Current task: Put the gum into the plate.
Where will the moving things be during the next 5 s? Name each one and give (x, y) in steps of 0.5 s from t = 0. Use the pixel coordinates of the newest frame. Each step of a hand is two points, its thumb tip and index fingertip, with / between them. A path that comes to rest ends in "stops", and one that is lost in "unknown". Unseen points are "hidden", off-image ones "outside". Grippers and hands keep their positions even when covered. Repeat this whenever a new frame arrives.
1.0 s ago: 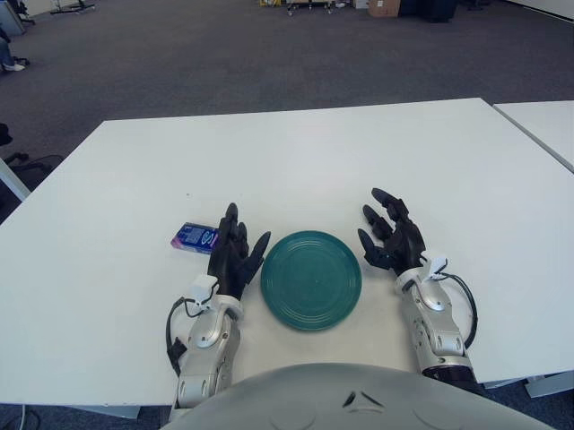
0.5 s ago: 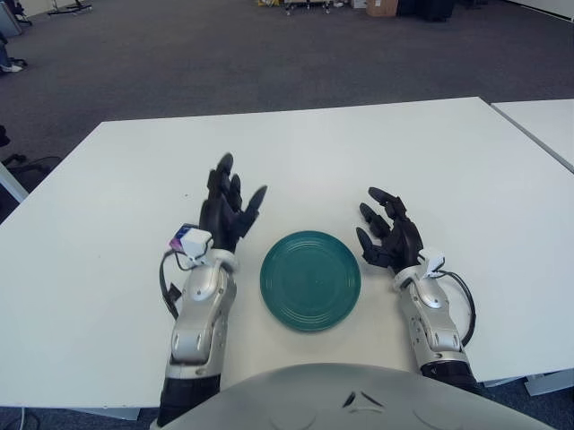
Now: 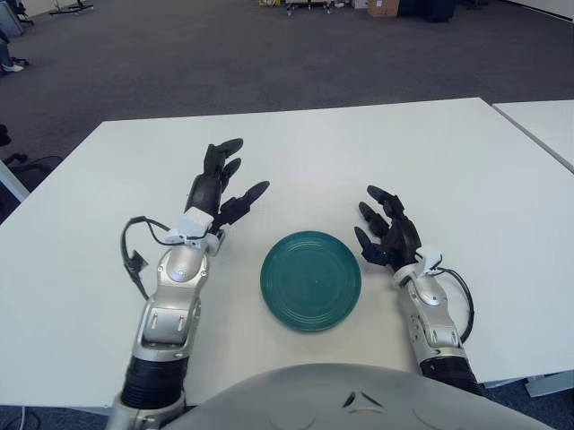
blue gum pack: hidden (199, 238) (199, 238) (199, 238) (199, 238) (199, 238) (201, 237) (203, 235) (208, 218) (215, 180) (247, 174)
left robot hand: (268, 183)/(242, 141) (239, 235)/(243, 186) (221, 252)/(237, 208) (197, 258)/(217, 214) (192, 262)/(211, 218) (199, 256)/(211, 216) (198, 252)/(214, 219) (198, 247)/(216, 222) (200, 230)/(220, 207) (207, 193)/(225, 163) (236, 187)/(257, 156)
right robot hand: (355, 227)/(368, 187) (356, 226)/(368, 185) (357, 220)/(368, 185) (360, 219)/(371, 184) (361, 221)/(373, 184) (367, 221)/(378, 185) (370, 221)/(380, 185) (374, 220)/(382, 185) (377, 219)/(384, 185) stops

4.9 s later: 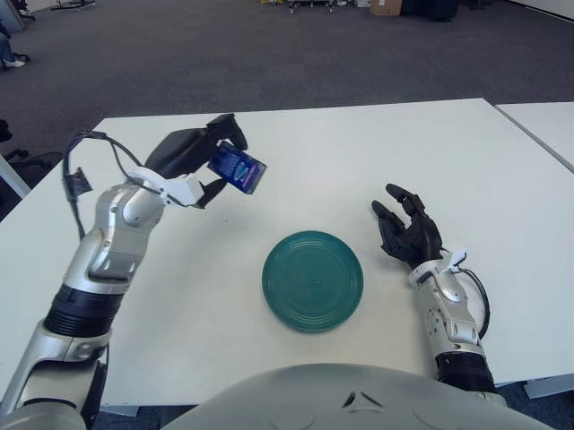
blue gum pack: (236, 167) (290, 204) (320, 234) (321, 258) (319, 277) (315, 284) stops
left robot hand: (226, 181)/(245, 149) (274, 213)/(303, 186) (303, 236)/(335, 217) (301, 253)/(336, 243) (299, 265)/(335, 262) (294, 270)/(332, 268) (290, 278)/(327, 270) (285, 261)/(307, 242) (281, 238)/(284, 206) (277, 214)/(261, 170) (269, 234)/(247, 182)
right robot hand: (379, 219)/(387, 185) (378, 219)/(387, 185) (375, 217)/(385, 184) (374, 216)/(383, 184) (373, 215)/(382, 184) (374, 215)/(382, 184) (373, 215)/(382, 184) (373, 217)/(380, 185) (372, 220)/(378, 187) (371, 223)/(375, 189) (367, 230)/(366, 195)

